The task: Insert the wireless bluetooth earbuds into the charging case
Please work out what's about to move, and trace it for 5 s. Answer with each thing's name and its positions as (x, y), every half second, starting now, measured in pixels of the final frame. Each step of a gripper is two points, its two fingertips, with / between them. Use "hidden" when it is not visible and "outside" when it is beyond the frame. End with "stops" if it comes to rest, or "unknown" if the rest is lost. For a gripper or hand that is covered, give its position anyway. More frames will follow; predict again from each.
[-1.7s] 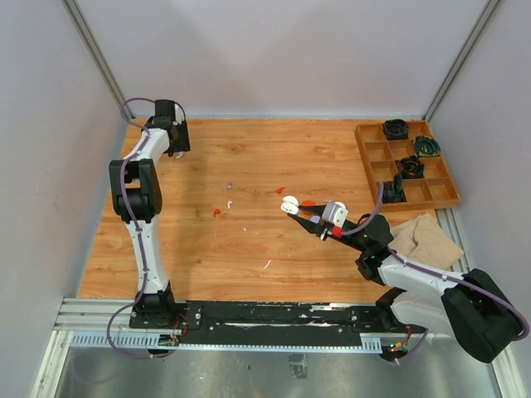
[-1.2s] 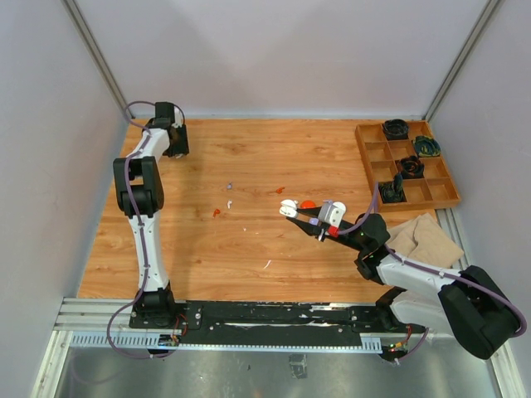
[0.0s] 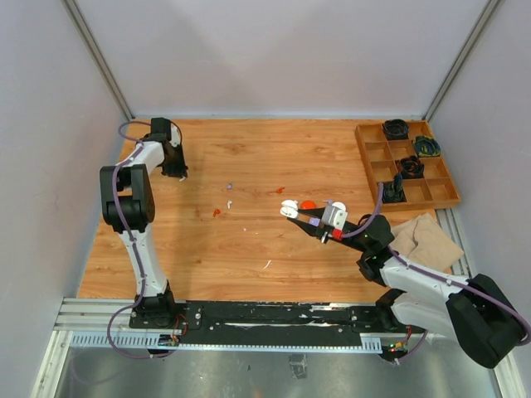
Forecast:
white charging case: (290, 209) (287, 214) (286, 219) (285, 222) (285, 222) (285, 222) (285, 222) (285, 222) (286, 221) (286, 220) (286, 216)
white earbud: (183, 178) (202, 202) (223, 227) (236, 240) hidden hidden (239, 245) (239, 245) (241, 240) (243, 233) (244, 228)
robot's left gripper: (183, 176)/(186, 175) (211, 189)/(215, 188) (238, 230)/(242, 229) (236, 236)/(240, 235) (235, 241)/(243, 240) (233, 247)/(244, 246) (235, 237)/(245, 237) (236, 240)/(245, 241) (238, 241)/(244, 242) (238, 239)/(243, 240) (247, 213)/(251, 213)
robot's right gripper: (288, 216)/(290, 209) (286, 223)/(288, 215) (285, 230)/(287, 223) (284, 230)/(286, 223) (284, 230)/(286, 223) (284, 230)/(286, 223) (285, 229)/(286, 222) (285, 230)/(287, 222) (285, 229)/(287, 222) (285, 229)/(287, 222) (286, 224)/(288, 217)

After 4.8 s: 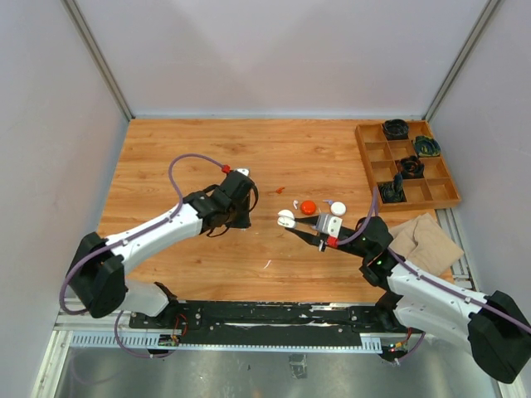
white charging case: (286, 219) (285, 210) (285, 205) (285, 202) (285, 202) (285, 202) (285, 201) (285, 201) (284, 204) (283, 208) (280, 208)
white earbud: (244, 228) hidden (274, 196) hidden hidden hidden hidden hidden hidden hidden hidden
robot's left gripper: (244, 221)/(248, 221) (256, 197)/(260, 198) (273, 194)/(276, 197) (285, 200)/(288, 202) (285, 198)/(287, 201) (282, 199)/(285, 201) (278, 196)/(283, 199) (279, 195)/(285, 199) (281, 196)/(288, 201) (285, 198)/(292, 204) (262, 190)/(278, 200)
robot's right gripper: (286, 226)/(288, 219) (284, 218)/(287, 211) (282, 213)/(285, 207) (281, 210)/(284, 204) (281, 210)/(284, 203) (281, 210)/(284, 204) (281, 210)/(284, 203) (281, 210)/(284, 203) (280, 213)/(283, 206) (278, 216)/(281, 209) (278, 216)/(280, 209)

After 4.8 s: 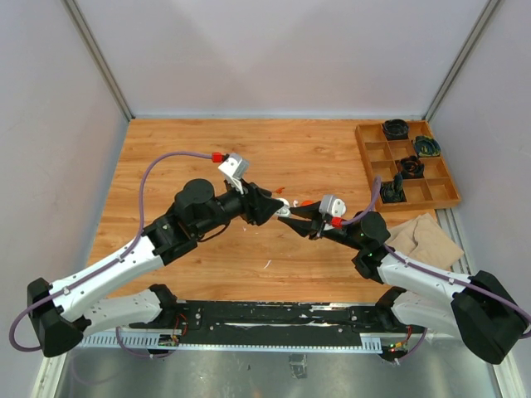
white charging case: (282, 208) (276, 208) (276, 211) (283, 226) (290, 241) (298, 258) (301, 269) stops
robot's left gripper: (271, 193)/(283, 201) (259, 189)/(273, 197) (275, 205)/(283, 210) (275, 204)/(279, 209) (239, 182)/(258, 187) (187, 168)/(219, 171) (177, 178)/(210, 179) (172, 177)/(205, 177) (167, 177)/(200, 174) stops
robot's right gripper: (279, 216)/(281, 209) (275, 217)/(277, 210) (273, 220)/(274, 213) (272, 221)/(274, 214) (278, 226)/(281, 220) (300, 265)/(303, 262) (301, 276)/(304, 273) (305, 272)/(320, 264) (314, 234)/(332, 224) (309, 228)/(326, 219) (311, 228)/(324, 221)

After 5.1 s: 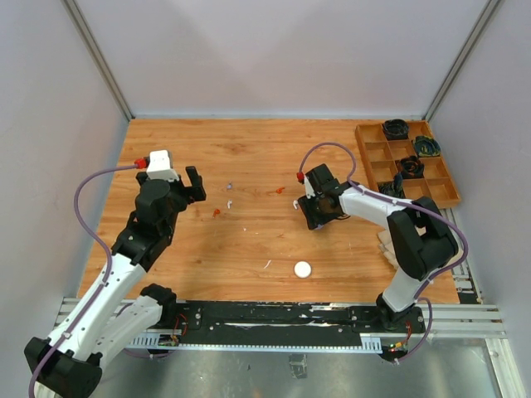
purple charging case: (317, 221) hidden hidden hidden (278, 216) hidden hidden hidden hidden (258, 201) (257, 204)
robot's left gripper: (167, 179)/(199, 175) (191, 180)/(220, 180) (223, 192)/(246, 196) (246, 205)/(261, 209) (265, 219)/(275, 223) (272, 219)/(278, 220) (275, 218)/(277, 219) (267, 219)/(269, 220) (258, 205)/(260, 207) (255, 202)/(257, 205) (254, 205)/(256, 208)
robot's right gripper: (312, 226)/(323, 220) (310, 218)/(321, 210) (299, 220)/(305, 205) (288, 229)/(285, 212) (281, 226)/(275, 210) (279, 228)/(273, 211) (280, 227)/(273, 210) (281, 221)/(279, 196) (269, 220)/(272, 198) (264, 210)/(266, 193) (260, 207)/(260, 199)

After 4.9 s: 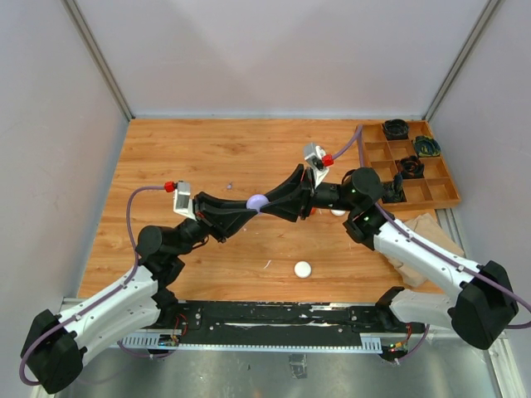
purple charging case: (257, 203) (258, 207) (262, 210) (264, 216) (265, 221) (266, 220) (266, 219) (265, 219) (268, 222) (266, 217) (258, 201)
robot's left gripper: (254, 204)/(256, 208) (254, 207)/(256, 214) (252, 207)/(260, 229) (260, 210)/(266, 230) (264, 215)/(268, 228) (266, 220)/(267, 226) (264, 218)/(266, 225) (264, 219)/(266, 225) (266, 223)/(267, 230) (263, 221)/(265, 227) (257, 198)/(261, 203)
robot's right gripper: (261, 207)/(261, 198) (260, 210)/(260, 205) (267, 211)/(267, 206) (269, 221)/(269, 215) (268, 223)/(268, 217) (268, 223)/(269, 217) (269, 224)/(270, 206) (270, 221)/(272, 202) (273, 214)/(277, 195) (279, 205)/(287, 185) (306, 189)/(322, 179)

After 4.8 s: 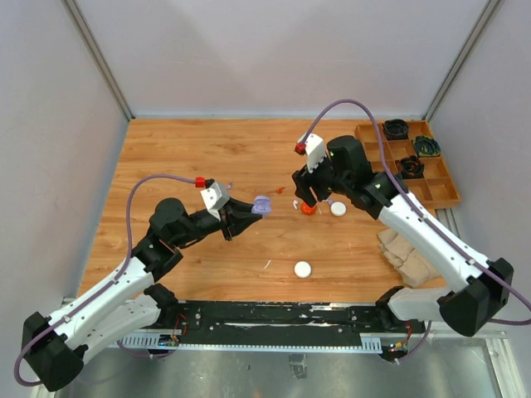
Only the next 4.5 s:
purple charging case: (261, 206) (251, 190) (246, 185) (244, 185) (244, 185) (244, 187) (244, 187) (244, 188) stops
purple earbud: (329, 201) (329, 201) (329, 201) (329, 204) hidden (330, 205) (330, 205) (330, 205) (327, 201) (321, 193)
robot's left gripper: (259, 208)/(262, 214) (248, 191)/(252, 196) (241, 188)/(246, 193) (241, 189)/(245, 193) (241, 189)/(246, 194) (241, 191)/(246, 195) stops
robot's right gripper: (296, 193)/(310, 178) (318, 192)/(336, 186) (323, 193)/(341, 189) (327, 200)/(344, 196) (329, 209)/(346, 206) (332, 202)/(349, 199) (327, 198)/(336, 197) (327, 202)/(335, 201) (327, 204)/(331, 204) (326, 197)/(330, 197)

